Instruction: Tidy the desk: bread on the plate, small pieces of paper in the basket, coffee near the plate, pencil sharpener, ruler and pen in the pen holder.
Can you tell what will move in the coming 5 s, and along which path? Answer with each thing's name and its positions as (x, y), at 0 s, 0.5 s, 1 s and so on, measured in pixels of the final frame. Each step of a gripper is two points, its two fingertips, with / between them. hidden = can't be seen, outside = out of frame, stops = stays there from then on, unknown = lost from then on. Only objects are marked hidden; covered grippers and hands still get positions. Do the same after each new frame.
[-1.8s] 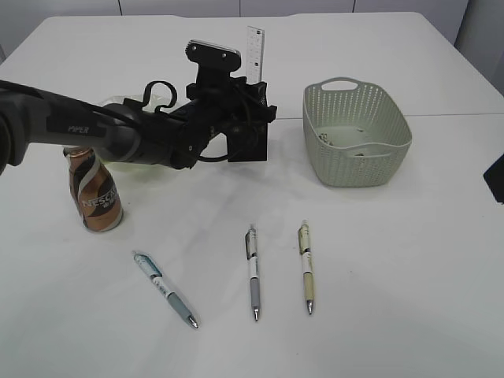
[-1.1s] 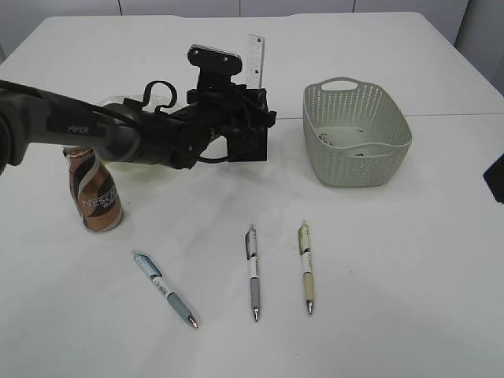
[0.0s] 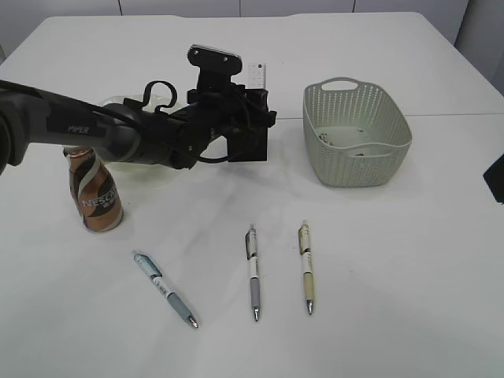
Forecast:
robot's left gripper: (246, 90)/(264, 94) (244, 72)/(264, 76) (215, 52)/(236, 55) (151, 18)/(177, 20) outside outside outside stops
robot's right gripper: (502, 188)/outside (502, 187)/outside (496, 186)/outside (481, 147)/outside (458, 100)/(502, 105) (391, 144)/(439, 155) (384, 164)/(435, 170) (346, 165)/(390, 171) (297, 203)/(338, 203) (298, 259)/(336, 257) (291, 249)/(328, 247)

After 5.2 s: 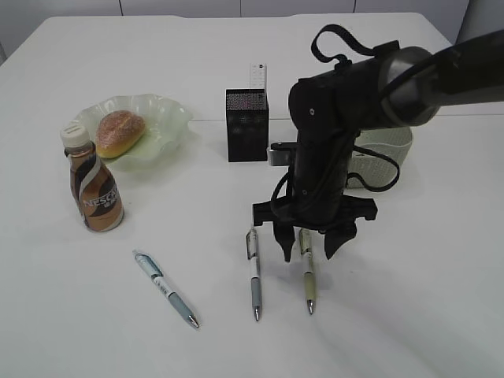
robot's right gripper: (291, 255)/(328, 253) (292, 264)/(328, 262) (294, 263)/(330, 260) (296, 267)/(331, 263) (293, 258)/(328, 254) (296, 264)/(332, 261) (297, 272)/(334, 268) (300, 271)/(330, 268) (305, 269)/(322, 267) (305, 271)/(321, 270) (307, 269)/(316, 269)

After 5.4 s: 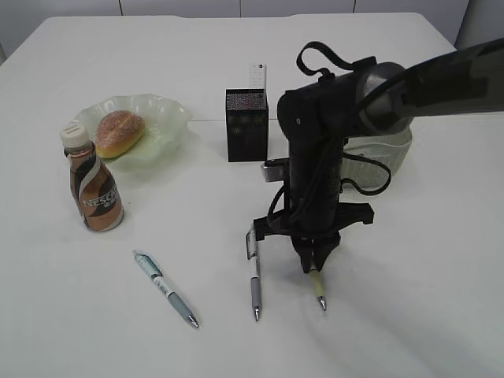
yellow and white pen: (312, 265) (298, 215) (282, 154) (251, 63) (243, 46) (243, 50) (242, 54) (241, 63) (240, 90) (239, 111) (239, 113)
robot's right gripper: (311, 267)/(317, 266) (303, 223)/(309, 220) (290, 174)/(295, 171) (254, 82)/(260, 79) (249, 35)/(255, 34) (240, 51)/(245, 50) (246, 64)/(251, 63) (245, 74)/(250, 73) (244, 75)/(252, 73) (239, 82)/(259, 78) (254, 57)/(277, 55)

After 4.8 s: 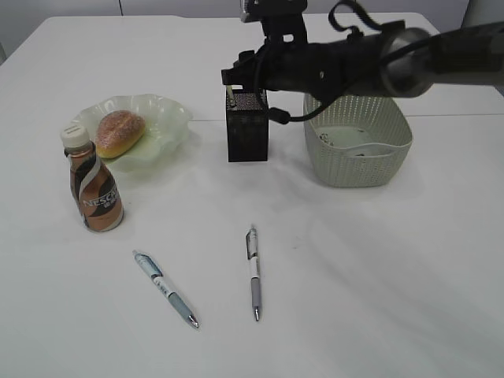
robot's right gripper: (244, 74)/(265, 70) (272, 52)/(298, 51) (299, 91)/(330, 91) (240, 158)/(271, 157) (259, 201)/(290, 200) (246, 253)/(275, 248) (243, 262)/(271, 257) (240, 257)/(268, 253) (242, 261)/(269, 256) (244, 263)/(271, 258) (247, 267)/(272, 262)

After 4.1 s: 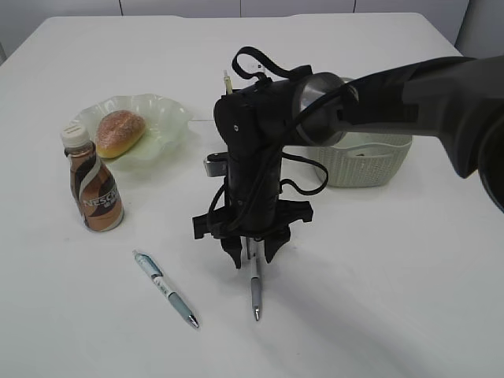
grey and white pen: (254, 272) (254, 272) (254, 272) (254, 272) (254, 272) (255, 272) (259, 265) (260, 228) (258, 177) (250, 101) (244, 24)
robot's right gripper: (242, 261)/(269, 256) (245, 265)/(272, 260) (249, 267)/(270, 262) (251, 265)/(266, 262) (251, 265)/(266, 262) (253, 266)/(264, 264) (262, 268)/(268, 266) (251, 218)/(256, 216) (260, 176)/(266, 173) (233, 108)/(239, 105) outside

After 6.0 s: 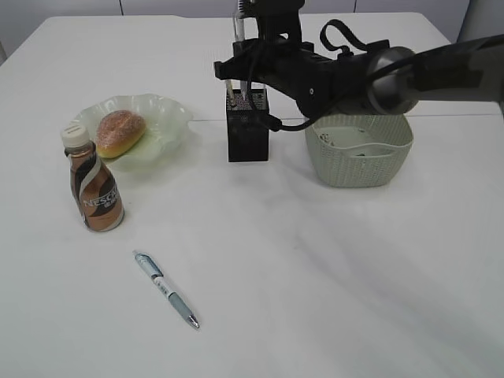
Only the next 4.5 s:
grey and white pen: (241, 50) (251, 54) (242, 91) (237, 113) (237, 113) (237, 113) (237, 113) (237, 113) hidden (237, 113)
robot's right gripper: (246, 50)/(250, 49) (255, 56)/(259, 55) (251, 58)/(261, 56) (246, 62)/(264, 57) (255, 52)/(274, 48) (230, 94)/(251, 89) (152, 180)/(177, 167) (156, 244)/(178, 227) (145, 254)/(169, 240) (146, 280)/(175, 261)

